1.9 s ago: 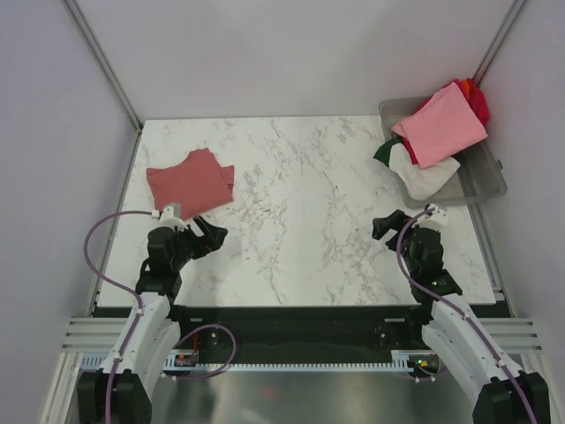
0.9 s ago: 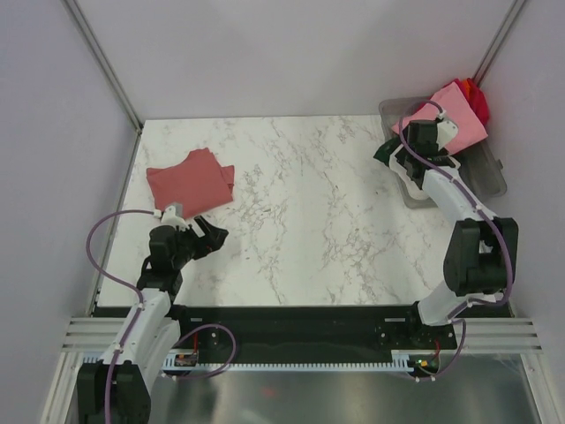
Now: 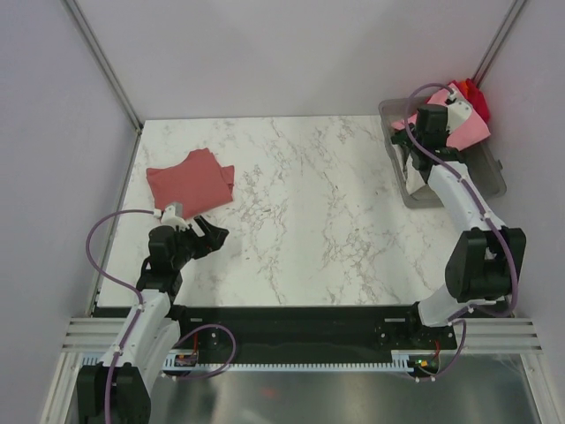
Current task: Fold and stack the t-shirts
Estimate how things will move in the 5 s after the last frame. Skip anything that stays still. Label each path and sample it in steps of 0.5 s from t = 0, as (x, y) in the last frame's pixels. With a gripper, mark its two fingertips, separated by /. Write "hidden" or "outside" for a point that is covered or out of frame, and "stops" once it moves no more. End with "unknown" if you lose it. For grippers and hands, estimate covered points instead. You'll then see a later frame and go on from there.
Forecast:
cream t-shirt with green sleeves: (424, 161) (411, 137) (352, 193) (325, 221) (321, 228) (319, 232) (319, 232) (319, 232) (319, 232) (319, 232) (298, 227)
folded salmon-red t-shirt: (191, 185) (191, 185) (191, 185) (190, 185) (190, 187) (184, 188) (169, 188) (157, 192) stops
pink t-shirt: (447, 122) hidden (433, 131) stops
robot's left gripper: (207, 238)/(226, 230) (207, 237)/(226, 230) (207, 237)/(226, 229) (214, 236)/(234, 230) (225, 204)/(244, 194) (228, 191)/(248, 180) (207, 192)/(222, 178) (191, 210)/(206, 193) (268, 193)/(288, 186) (323, 208)/(328, 207) (292, 165)/(292, 165)
robot's right gripper: (418, 136)/(418, 136) (405, 82)/(405, 82) (395, 83)/(395, 83) (350, 172)/(369, 180) (344, 205)/(363, 210) (349, 208)/(368, 212) (350, 206)/(369, 211) (351, 206)/(370, 211) (356, 206)/(377, 211) (369, 203)/(389, 210) (353, 208)/(372, 212)

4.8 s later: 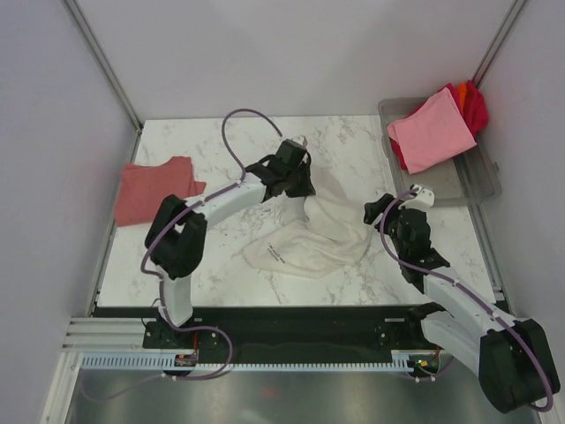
cream t-shirt with green sleeves: (316, 230) (261, 221) (259, 222) (260, 224) (257, 231) (273, 232) (278, 224) (281, 225) stops
robot's left gripper: (313, 192)/(313, 192) (261, 158)/(261, 158) (252, 166)/(252, 166) (241, 165)/(241, 165) (201, 187)/(201, 187) (225, 181)/(244, 176) (224, 196)/(253, 189) (218, 220)/(246, 214) (219, 228)/(245, 224) stops
robot's right gripper: (366, 205)/(385, 211) (316, 227)/(331, 223) (285, 241)/(299, 232) (295, 238)/(295, 238) (321, 219)/(321, 219) (328, 177)/(342, 175) (325, 233)/(345, 228) (322, 271)/(339, 265) (313, 278)/(333, 270) (324, 266)/(324, 266) (332, 254)/(332, 254)

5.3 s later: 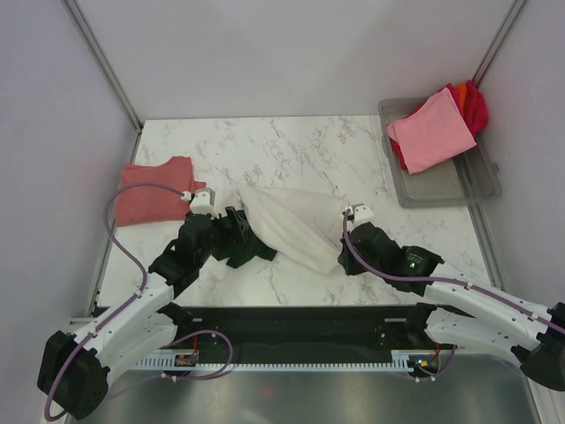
robot's left gripper: (221, 225)/(247, 222) (227, 227)/(252, 226) (229, 229)/(254, 228) stops
robot's right gripper: (339, 260)/(339, 260) (322, 271)/(337, 265) (325, 277)/(325, 277) (305, 239)/(323, 234) (311, 247)/(331, 240) (312, 273)/(326, 268) (331, 254)/(343, 253) (334, 246)/(350, 245) (330, 251)/(340, 250) (326, 258)/(338, 257) (325, 249)/(325, 249)

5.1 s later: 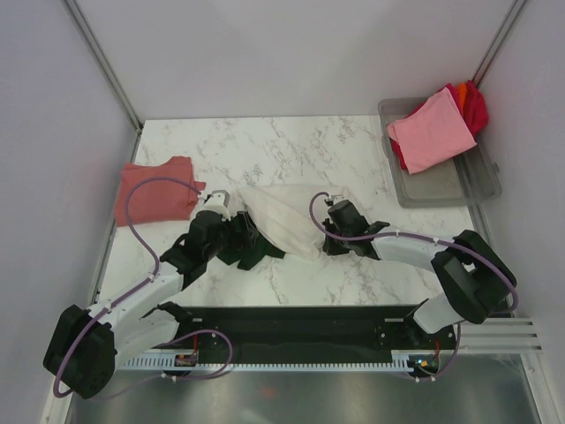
cream t-shirt with green sleeves: (284, 223) (304, 226) (324, 228) (326, 228) (320, 226) (303, 189) (279, 194) (283, 250) (284, 235) (271, 200) (269, 229)
robot's left gripper: (233, 231)/(257, 231) (234, 232)/(257, 232) (225, 232)/(250, 230) (231, 247)/(249, 245) (239, 200)/(239, 200) (197, 144)/(197, 144) (114, 156)/(114, 156) (122, 147)/(122, 147) (205, 152)/(205, 152) (180, 125)/(180, 125) (78, 182)/(78, 182)
robot's right gripper: (325, 249)/(325, 249) (358, 232)/(358, 232) (398, 188)/(398, 188) (395, 192)/(395, 192) (393, 188)/(393, 188) (413, 120)/(413, 120) (498, 148)/(498, 148) (487, 141)/(487, 141) (395, 153)/(395, 153) (411, 137)/(411, 137) (509, 159)/(509, 159)

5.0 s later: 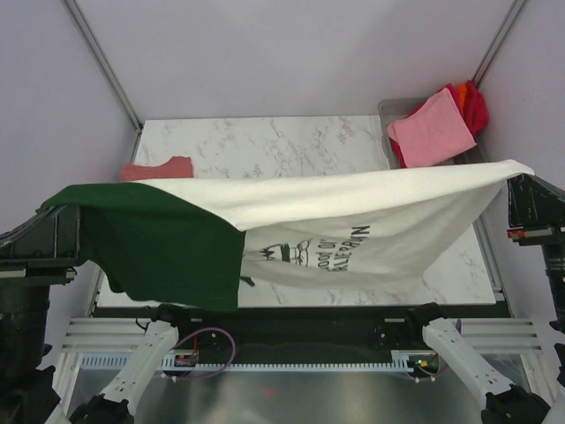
cream t-shirt with green sleeves: (269, 231) (301, 254) (286, 223) (281, 201) stops
robot's left gripper: (77, 183)/(77, 183) (199, 161)/(199, 161) (218, 139)/(218, 139) (214, 141)/(226, 124) (205, 146)/(219, 132) (207, 181)/(220, 171) (200, 184)/(213, 175) (208, 185)/(209, 184) (206, 177)/(206, 177) (201, 162)/(201, 162) (199, 154)/(199, 154)
robot's right gripper: (513, 160)/(513, 160) (402, 155)/(402, 155) (372, 143)/(372, 143) (370, 128)/(370, 128) (367, 138)/(367, 138) (365, 140)/(365, 140) (364, 140)/(364, 140) (364, 140)/(364, 140) (365, 136)/(365, 136) (369, 132)/(369, 132) (371, 137)/(371, 137)

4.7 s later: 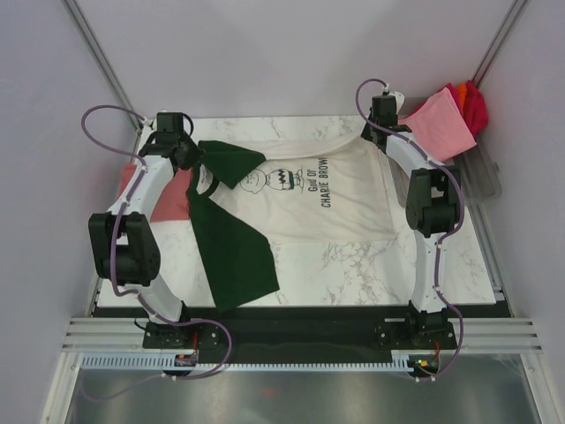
robot's left gripper: (199, 158)/(199, 158) (198, 152)/(198, 152) (196, 149)/(196, 149) (198, 157)/(198, 157) (199, 175)/(199, 175) (201, 186)/(201, 186) (203, 196)/(203, 196) (202, 195)/(202, 195) (202, 192)/(202, 192) (203, 192)/(203, 192) (203, 199)/(203, 199)
robot's right gripper: (370, 134)/(370, 134) (373, 144)/(373, 144) (377, 151)/(377, 151) (378, 162)/(378, 162) (377, 169)/(380, 170) (380, 164)/(385, 166) (317, 185)/(328, 188) (260, 201)/(269, 204) (238, 212)/(246, 215) (237, 210)/(238, 210) (249, 214)/(249, 214)

